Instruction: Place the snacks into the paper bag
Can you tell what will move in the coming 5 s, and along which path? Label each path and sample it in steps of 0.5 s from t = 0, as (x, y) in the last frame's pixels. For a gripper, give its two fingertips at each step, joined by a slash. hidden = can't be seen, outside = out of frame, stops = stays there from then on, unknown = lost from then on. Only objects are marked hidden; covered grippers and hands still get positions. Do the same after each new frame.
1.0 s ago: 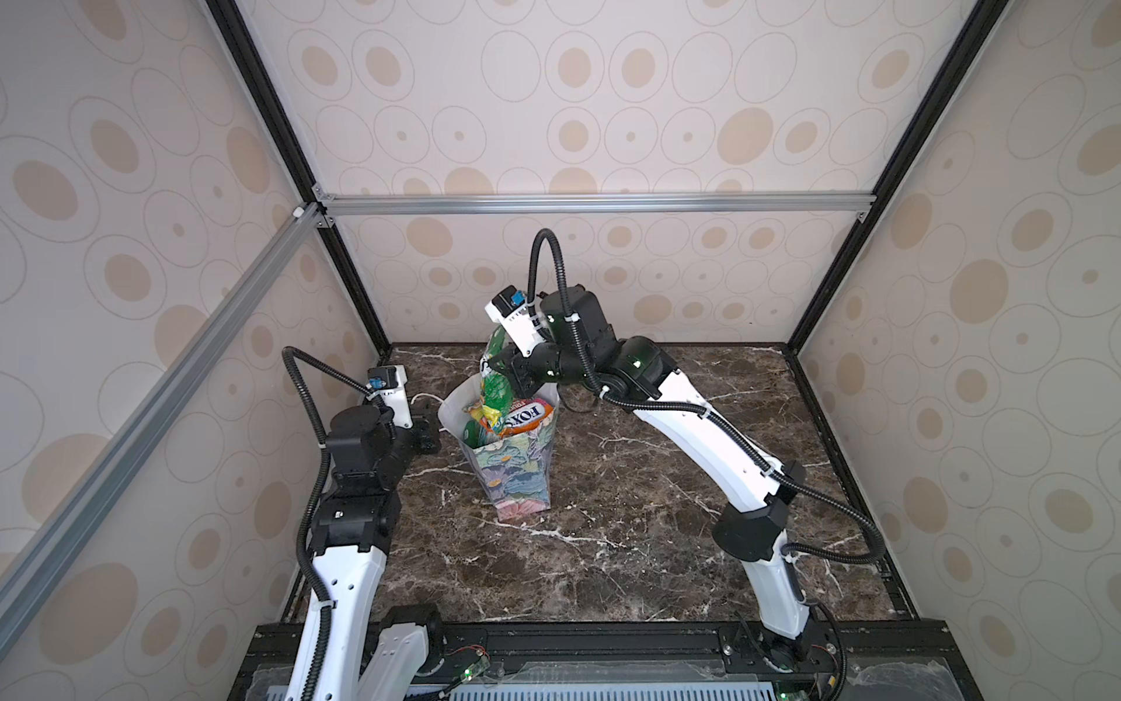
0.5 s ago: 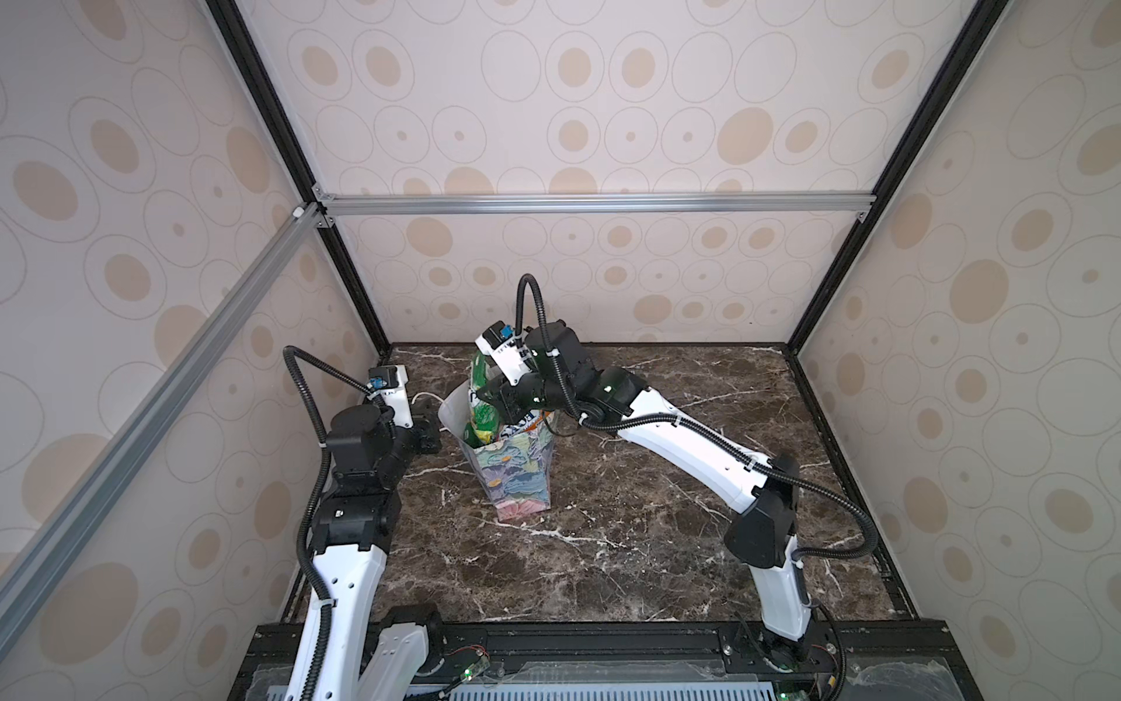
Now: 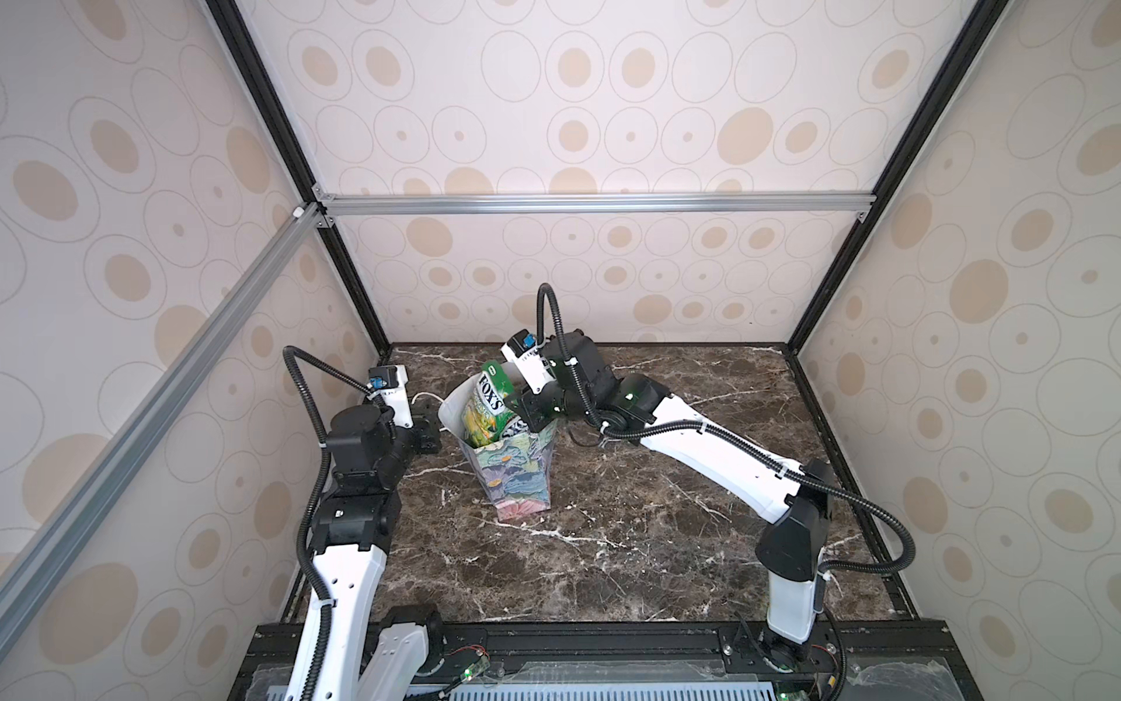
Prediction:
green Fox's candy packet: (489, 407) (476, 417) (469, 421) (464, 421) (459, 421) (488, 409) (500, 408) stops
left gripper: (436, 428)/(436, 433) (436, 428)/(436, 433) (436, 428)/(436, 433) (436, 428)/(436, 433) (436, 428)/(436, 433) (436, 428)/(436, 433) (436, 428)/(436, 433) (436, 428)/(436, 433) (438, 426)/(438, 431) (440, 423)/(440, 428) (446, 407)/(447, 412)
right gripper: (508, 403)/(511, 396) (486, 408)/(491, 402) (471, 417)/(477, 412) (464, 424)/(469, 419) (459, 419)/(465, 414) (503, 396)/(508, 391) (518, 396)/(523, 391) (513, 403)/(525, 397) (536, 393)/(545, 386) (559, 386)/(562, 380) (560, 385)/(562, 381)

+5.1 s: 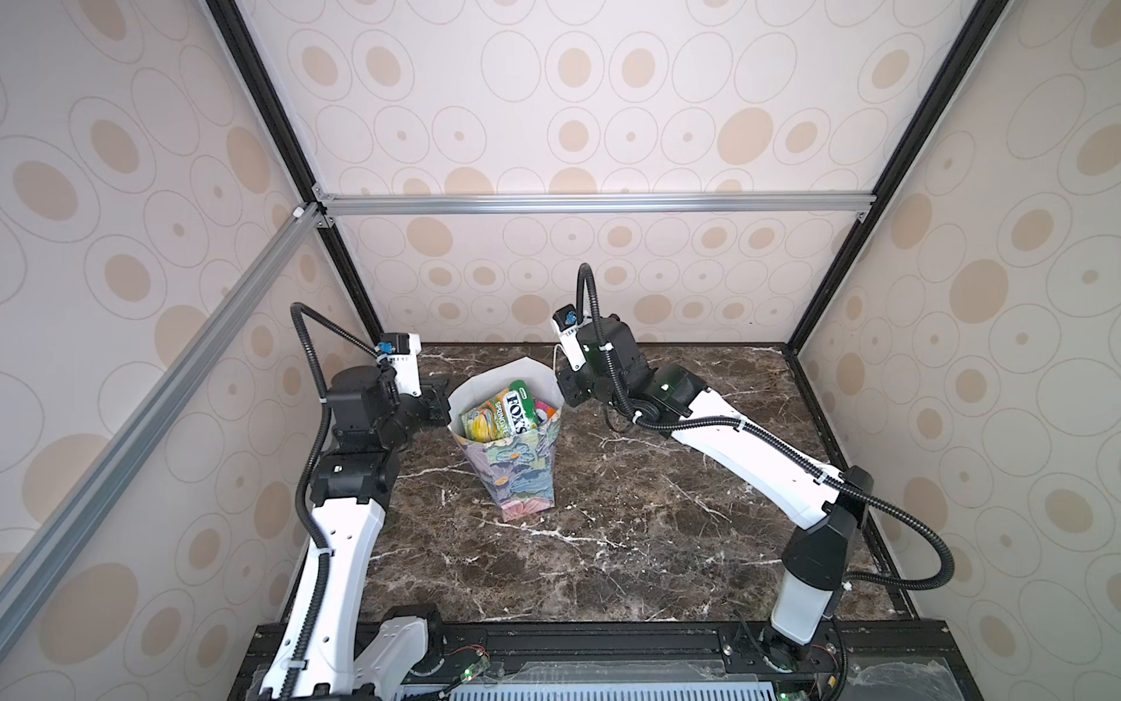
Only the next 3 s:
green Fox's candy packet: (501, 415) (552, 405) (585, 414) (595, 415) stops
colorful paper bag: (510, 436) (557, 428) (591, 436) (601, 438) stops
left gripper: (448, 401)/(450, 407) (524, 366)/(526, 372) (535, 347)/(530, 367) (518, 329)/(518, 358) (468, 415)/(468, 433) (454, 450)/(457, 470) (473, 450)/(475, 470)
right gripper: (560, 384)/(562, 380) (608, 391)/(609, 387) (634, 385)/(636, 379) (685, 396)/(687, 375) (730, 454)/(732, 433) (732, 482)/(736, 463) (709, 463)/(713, 443)

